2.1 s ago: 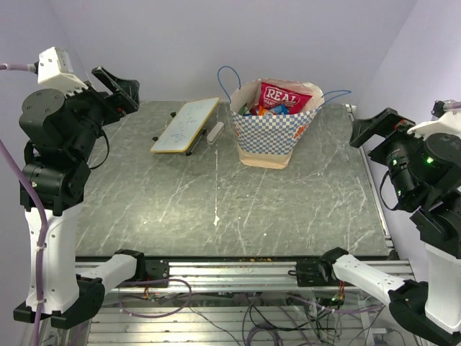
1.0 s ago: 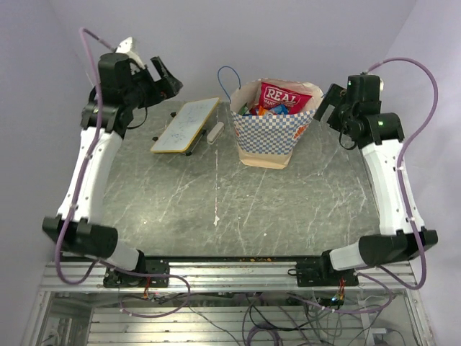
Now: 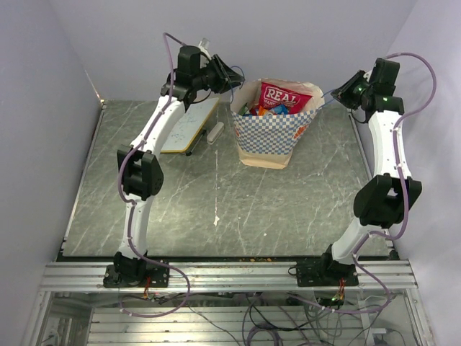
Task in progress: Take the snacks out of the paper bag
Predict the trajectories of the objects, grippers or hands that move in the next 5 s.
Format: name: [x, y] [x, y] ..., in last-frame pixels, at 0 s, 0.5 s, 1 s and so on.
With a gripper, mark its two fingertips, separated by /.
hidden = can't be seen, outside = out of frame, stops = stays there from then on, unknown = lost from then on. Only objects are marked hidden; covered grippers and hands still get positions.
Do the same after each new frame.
blue checkered paper bag: [272, 123] [274, 129] [252, 161] [221, 169] [207, 169] stops
red REAL crisps bag: [283, 103] [288, 112] [269, 145] [245, 165] [234, 173] [235, 175] [234, 177] [233, 179] [233, 177] [233, 173] [236, 156]
orange Fox's candy bag: [265, 118] [271, 128] [253, 162] [218, 177] [200, 182] stops
large blue snack bag: [278, 112] [267, 125] [245, 156] [212, 171] [195, 175] stops
green snack packet: [245, 113] [252, 119] [235, 146] [210, 155] [198, 156] stops
robot's left gripper: [242, 84]/[246, 80] [247, 90]/[247, 90] [230, 107]/[230, 107] [195, 104]/[195, 104] [199, 112]/[199, 112] [197, 111]/[197, 111] [197, 116]/[197, 116] stops
robot's right gripper: [332, 93]/[334, 96] [325, 104]/[326, 104] [286, 134]/[287, 134] [217, 174]/[218, 174] [225, 188]/[231, 184] [250, 180]/[266, 173] [216, 180]/[232, 172] [224, 176]/[241, 169] [229, 168]/[237, 165] [229, 163]/[230, 162] [226, 137]/[228, 136]

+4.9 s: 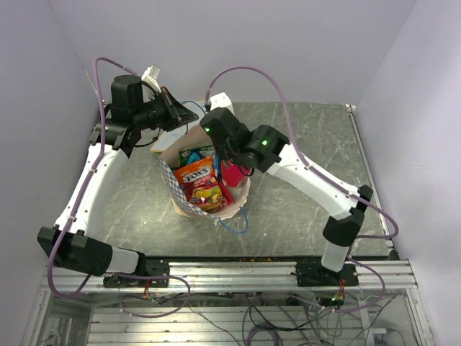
red REAL crisps bag: [233, 163] [245, 136] [275, 109] [301, 141] [281, 135] [300, 157] [307, 165] stops
robot's right gripper: [223, 145]/[225, 145] [242, 123]/[244, 123] [290, 98]/[292, 98] [303, 123]/[304, 124] [289, 123]/[290, 124] [318, 181]/[325, 189] [310, 156]/[324, 164] [250, 150]/[263, 150] [193, 180]/[207, 173] [206, 173]/[221, 169] [204, 170]/[219, 167]

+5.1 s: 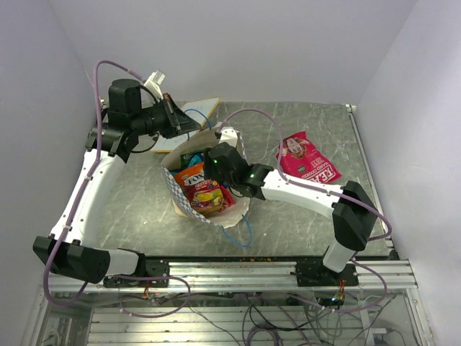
orange Fox's candy bag: [200, 187] [201, 188] [202, 186] [205, 173] [210, 149] [246, 138] [298, 137] [305, 160] [309, 164] stops
robot's right gripper: [204, 167]/[219, 165] [202, 167]/[210, 167] [204, 164]/[205, 164] [201, 152]/[202, 151] [209, 125]/[210, 125] [242, 93]/[244, 93] [302, 112]/[304, 112] [308, 141]/[309, 141] [312, 148]/[313, 148] [309, 140]/[320, 143] [288, 159]/[301, 163]

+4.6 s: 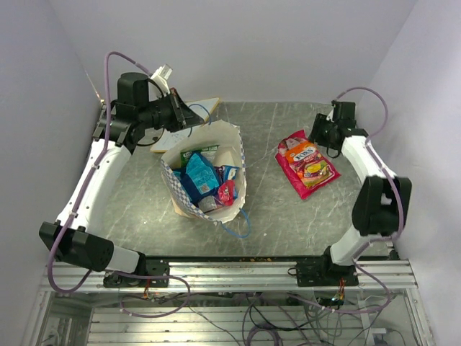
blue checkered paper bag: [205, 172] [208, 178] [211, 184] [212, 188] [212, 192] stops
large blue snack bag: [200, 178] [201, 181] [202, 183] [203, 184] [204, 185] [204, 186] [205, 186] [207, 185] [213, 189] [220, 193] [236, 179]
green snack packet: [200, 157] [201, 159] [202, 161] [204, 162] stops
robot's left gripper: [204, 121]/[204, 121] [211, 123]/[211, 123] [223, 141]/[223, 141] [225, 147]/[225, 147] [226, 144]/[226, 144] stops
robot's right gripper: [309, 140]/[322, 143] [278, 162]/[290, 165] [261, 145]/[274, 144] [231, 181]/[241, 172] [203, 188]/[218, 178] [197, 174]/[216, 169] [194, 174]/[214, 168] [196, 171]/[202, 169] [200, 178]/[201, 177] [215, 182]/[216, 181] [227, 158]/[228, 157]

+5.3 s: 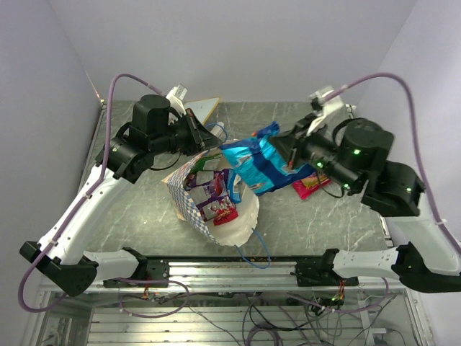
blue checkered paper bag: [214, 192] [212, 187] [210, 184] [210, 183] [209, 179] [208, 179] [209, 181] [213, 189] [215, 194] stops
large blue snack bag: [267, 161] [309, 149] [301, 143] [294, 142] [303, 148] [307, 154] stops
robot's right gripper: [269, 137]/[271, 136] [316, 123]/[319, 123] [302, 122]/[304, 122] [301, 118]/[302, 119] [326, 142]/[326, 143] [328, 163]/[329, 164] [328, 152]/[337, 164] [297, 143]/[314, 150] [277, 176]/[293, 177] [252, 158]/[269, 151] [228, 199]/[235, 166]

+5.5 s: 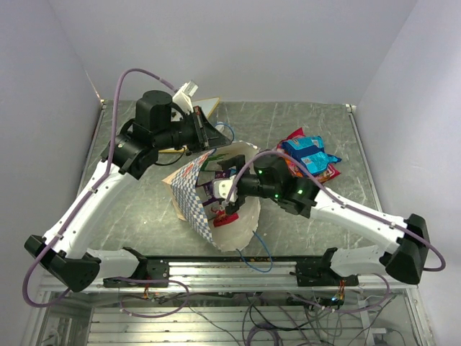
blue checkered paper bag: [215, 196] [218, 198] [218, 197] [219, 197] [219, 195] [218, 192] [218, 189] [217, 186] stops
green snack packet: [209, 164] [210, 167] [210, 169] [212, 172] [220, 176] [227, 166] [239, 132] [267, 104] [287, 108] [301, 126] [306, 139]
robot's left gripper: [231, 142]/[231, 142] [228, 139]/[228, 139] [229, 142]/[229, 142] [219, 136]/[219, 136] [213, 131]/[213, 131] [218, 131]/[218, 131] [218, 133]/[218, 133] [214, 137]/[214, 137] stops
robot's right gripper: [219, 194]/[216, 164] [215, 179]/[213, 159] [213, 174]/[212, 161] [216, 164]/[216, 163] [224, 162]/[225, 160] [234, 147]/[235, 145] [264, 107]/[265, 105] [293, 80]/[295, 79] [311, 97]/[313, 97] [312, 119]/[313, 120] [316, 141]/[317, 142]

